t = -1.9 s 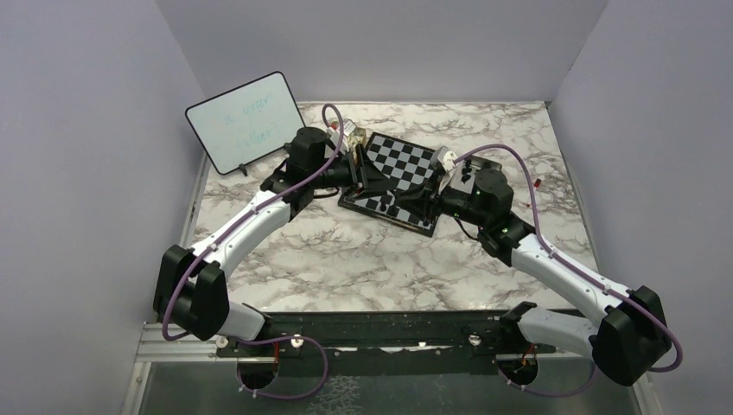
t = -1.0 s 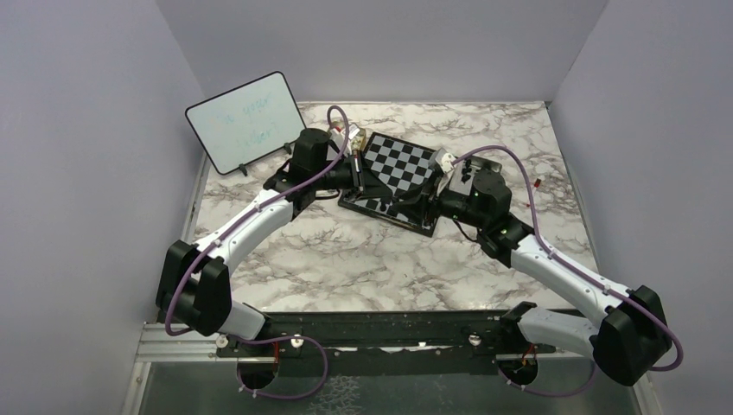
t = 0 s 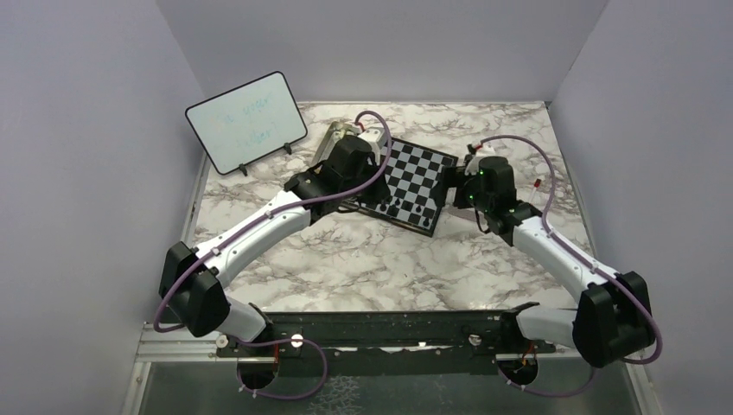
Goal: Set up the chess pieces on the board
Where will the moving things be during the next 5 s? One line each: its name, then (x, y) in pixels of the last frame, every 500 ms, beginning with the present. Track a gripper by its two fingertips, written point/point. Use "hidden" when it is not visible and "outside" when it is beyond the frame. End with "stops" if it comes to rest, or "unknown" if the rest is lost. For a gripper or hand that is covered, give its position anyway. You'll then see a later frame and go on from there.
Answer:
robot's left gripper: (386, 191)/(388, 191) (398, 200)/(400, 200) (408, 198)/(410, 198) (404, 207)/(406, 208) (402, 210)/(405, 211) (402, 211)/(405, 212) (403, 210)/(406, 211) (403, 211)/(406, 212) (404, 210)/(407, 211) (403, 204)/(413, 208) (400, 173)/(429, 184)
robot's right gripper: (432, 190)/(461, 188) (466, 187)/(494, 197) (467, 186)/(495, 195) (467, 189)/(496, 199) (468, 187)/(497, 197) (468, 187)/(498, 196) (470, 185)/(499, 194) (470, 186)/(500, 195) (470, 186)/(500, 195) (469, 187)/(498, 195) (471, 176)/(494, 183)

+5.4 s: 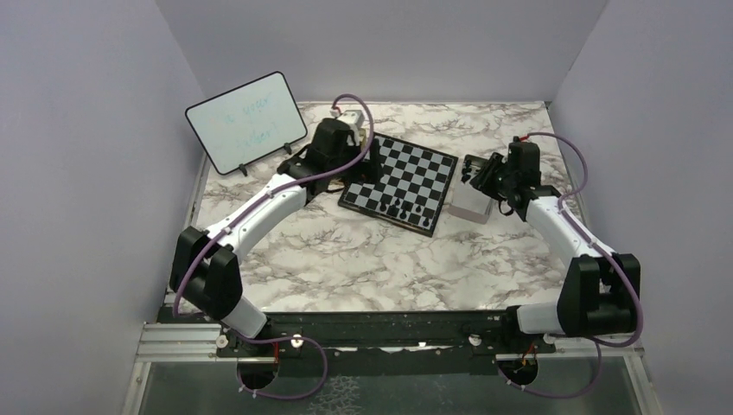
robot's left gripper: (356, 170)/(386, 174) (331, 192)/(362, 199) stops
robot's right gripper: (472, 181)/(482, 186) (474, 166)/(481, 175) (473, 172)/(478, 181) (469, 178)/(473, 186) (468, 177)/(472, 184) (467, 175)/(471, 182) (465, 175)/(469, 182) (468, 179)/(472, 184) (469, 173)/(478, 178) (470, 167)/(480, 171) (464, 176)/(474, 177)

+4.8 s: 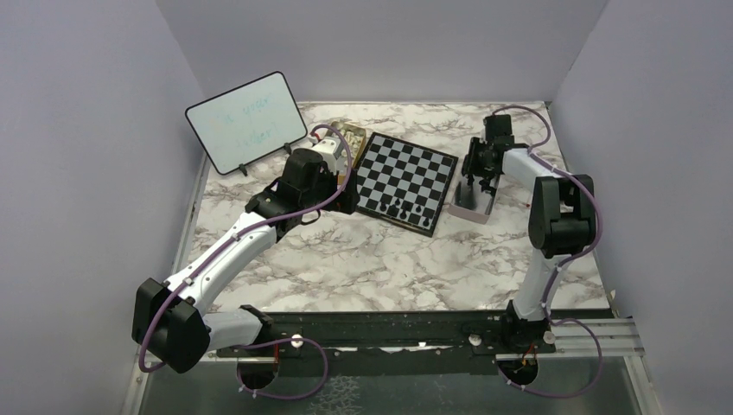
black chess piece: (470, 180) hidden hidden hidden hidden (400, 189) (398, 188) (395, 187) (388, 185) hidden hidden
robot's left gripper: (328, 189)/(359, 197) (328, 189)/(359, 197) (328, 191)/(358, 199) (352, 175)/(376, 178) (376, 175)/(392, 175) (393, 180)/(405, 179) (402, 185)/(408, 184) (404, 187)/(405, 187) (383, 181)/(383, 181) (366, 180)/(366, 180) (365, 187)/(365, 187)
robot's right gripper: (466, 171)/(476, 173) (466, 178)/(473, 178) (465, 180)/(470, 180) (453, 173)/(458, 173) (409, 193)/(412, 190) (401, 193)/(404, 189) (400, 193)/(403, 189) (398, 193)/(404, 184) (407, 205)/(429, 191) (415, 210)/(442, 202) (419, 205)/(449, 200)

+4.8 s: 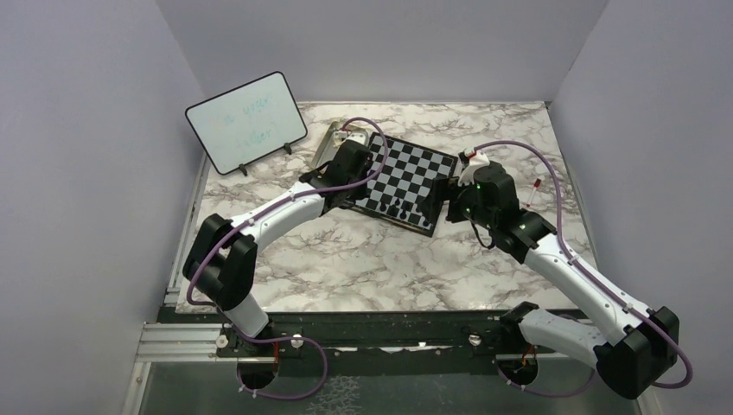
robot's left gripper: (363, 188)/(363, 188) (366, 190)/(367, 190) (366, 197)/(366, 197) (365, 197)/(366, 197) (363, 197)/(364, 197) (362, 196)/(364, 196) (358, 193)/(369, 194) (360, 184)/(380, 185) (355, 187)/(384, 195) (345, 210)/(373, 222) (346, 209)/(373, 222)
robot's right gripper: (419, 204)/(449, 199) (419, 209)/(449, 204) (418, 209)/(447, 204) (419, 210)/(448, 204) (419, 210)/(449, 204) (420, 211)/(450, 204) (420, 211)/(450, 204) (421, 208)/(451, 207) (432, 203)/(464, 206) (470, 179)/(482, 182) (478, 167)/(488, 165)

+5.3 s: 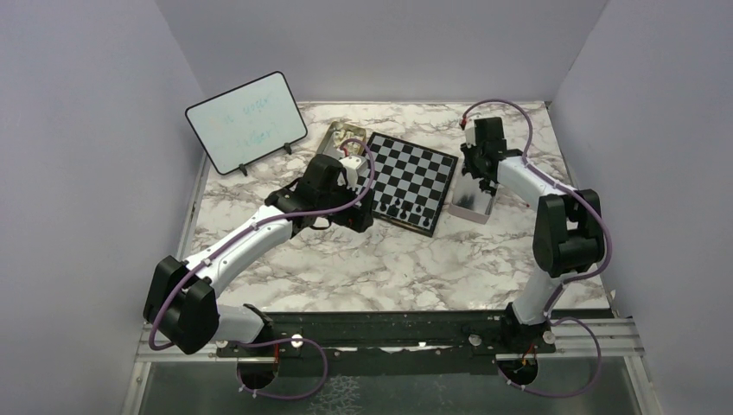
robot's right gripper: (477, 170)/(486, 166) (478, 179)/(486, 174) (479, 187)/(486, 182) (482, 189)/(489, 184) (483, 188)/(488, 184) (478, 183)/(480, 182) (475, 183)/(483, 179) (475, 181)/(484, 177) (474, 182)/(482, 179) (477, 181)/(481, 179) (481, 182)/(484, 181)

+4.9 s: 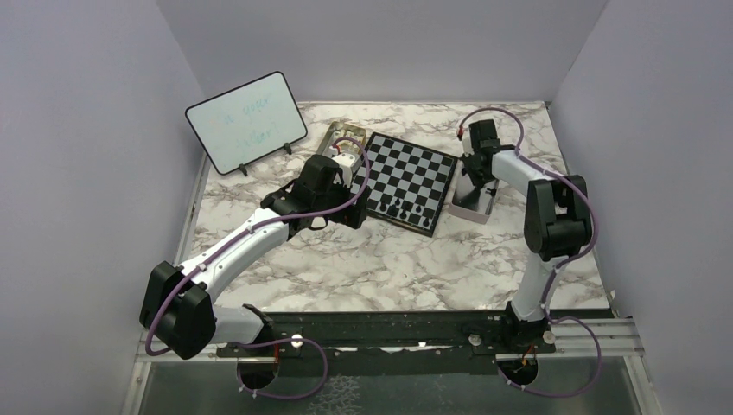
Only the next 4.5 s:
robot's left gripper: (337, 204)/(366, 216) (330, 203)/(360, 211) (338, 177)/(360, 177) (356, 178)/(367, 175) (365, 181)/(372, 178) (379, 191)/(382, 189) (378, 194)/(381, 192) (378, 195)/(378, 195) (365, 181)/(365, 181) (367, 174)/(367, 174)
robot's right gripper: (480, 183)/(483, 182) (475, 179)/(477, 178) (412, 182)/(414, 180) (383, 205)/(384, 202) (375, 206)/(376, 204) (375, 207)/(375, 205) (376, 208)/(376, 205) (377, 210)/(378, 203) (393, 220)/(405, 200) (428, 189)/(445, 182)

